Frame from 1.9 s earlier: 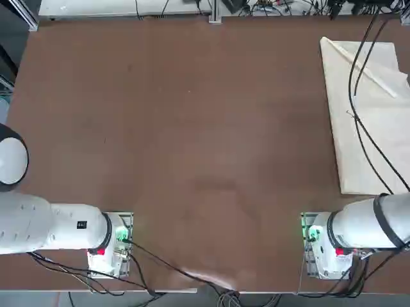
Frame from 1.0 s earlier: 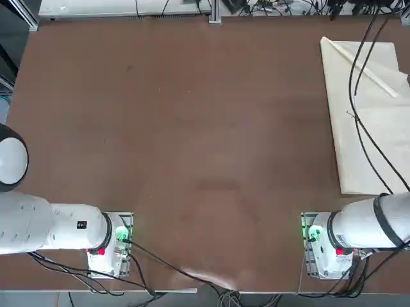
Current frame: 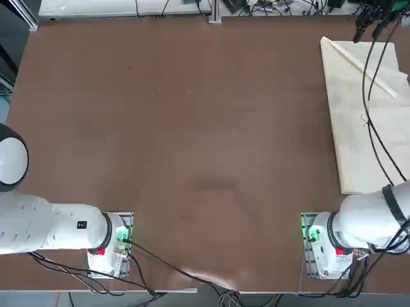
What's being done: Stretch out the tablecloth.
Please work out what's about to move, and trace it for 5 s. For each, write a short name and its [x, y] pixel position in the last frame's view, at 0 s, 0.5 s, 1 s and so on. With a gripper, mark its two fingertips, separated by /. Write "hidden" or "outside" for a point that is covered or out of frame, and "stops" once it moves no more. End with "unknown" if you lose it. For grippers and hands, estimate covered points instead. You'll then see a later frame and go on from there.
right gripper: [356, 42]/[373, 38] [382, 54]/[396, 49] [381, 65]/[392, 62] [379, 74]/[388, 73] [377, 81]/[386, 81] [380, 88]/[388, 90] [380, 93]/[388, 96] [382, 95]/[389, 98] [382, 91]/[387, 94] [379, 89]/[382, 90] [366, 87]/[369, 88]

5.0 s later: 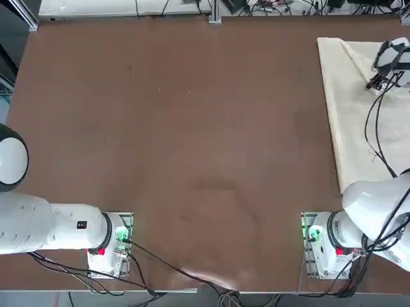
cream tablecloth: [371, 119] [368, 119] [364, 118] [362, 117] [360, 117] [357, 116] [354, 116] stops
right gripper: [366, 87]/[369, 88] [350, 84]/[352, 85] [329, 83]/[331, 83] [311, 82]/[313, 82] [294, 81]/[296, 82] [279, 81]/[280, 81] [271, 78]/[273, 79] [265, 75]/[267, 76] [261, 72]/[263, 73] [264, 69]/[267, 71] [265, 66]/[268, 68]

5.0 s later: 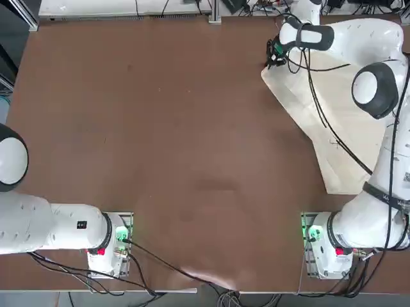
cream tablecloth: [351, 116] [350, 116] [349, 116] [347, 116] [343, 116] [342, 116] [340, 116] stops
right gripper: [265, 66]/[268, 68] [263, 63]/[268, 66] [263, 59]/[267, 63] [259, 56]/[263, 61] [254, 54]/[258, 59] [253, 52]/[256, 58] [250, 50]/[253, 56] [248, 52]/[251, 58] [257, 49]/[259, 56] [260, 46]/[262, 54] [262, 45]/[263, 53]

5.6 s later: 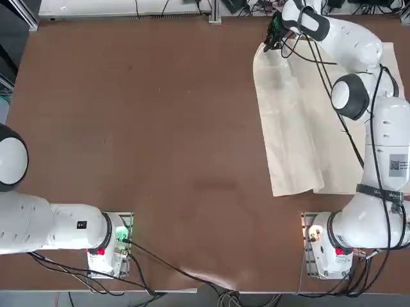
cream tablecloth: [338, 118] [338, 118] [338, 118] [337, 117] [336, 117] [333, 117] [331, 117] [329, 118] stops
right gripper: [263, 44]/[265, 51] [262, 43]/[264, 51] [261, 43]/[263, 51] [258, 44]/[259, 52] [253, 45]/[255, 52] [249, 45]/[250, 52] [249, 43]/[251, 50] [252, 40]/[253, 49] [254, 36]/[256, 49] [255, 29]/[258, 48] [268, 10]/[273, 29]

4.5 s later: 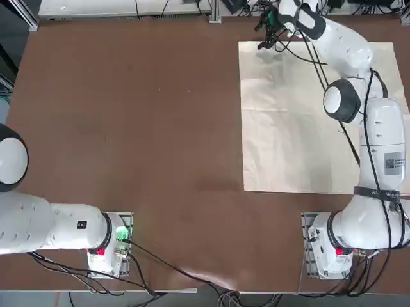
right gripper: [255, 29]/[258, 48] [268, 10]/[273, 29] [283, 14]/[295, 26] [303, 12]/[318, 19] [318, 7]/[335, 11] outside outside outside [312, 56]/[327, 54] [305, 74]/[313, 74] [298, 89]/[304, 89]

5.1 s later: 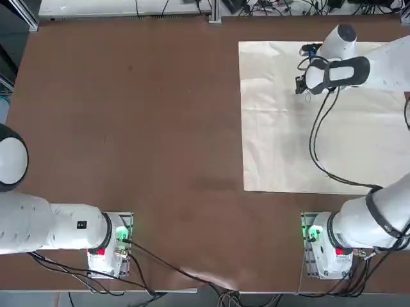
right gripper: [297, 93]/[301, 93] [292, 98]/[296, 97] [286, 101]/[290, 100] [277, 102]/[281, 101] [264, 101]/[267, 101] [248, 99]/[251, 99] [241, 94]/[245, 95] [251, 72]/[262, 73] [278, 40]/[295, 41] [307, 17]/[325, 18] [320, 8]/[339, 8]

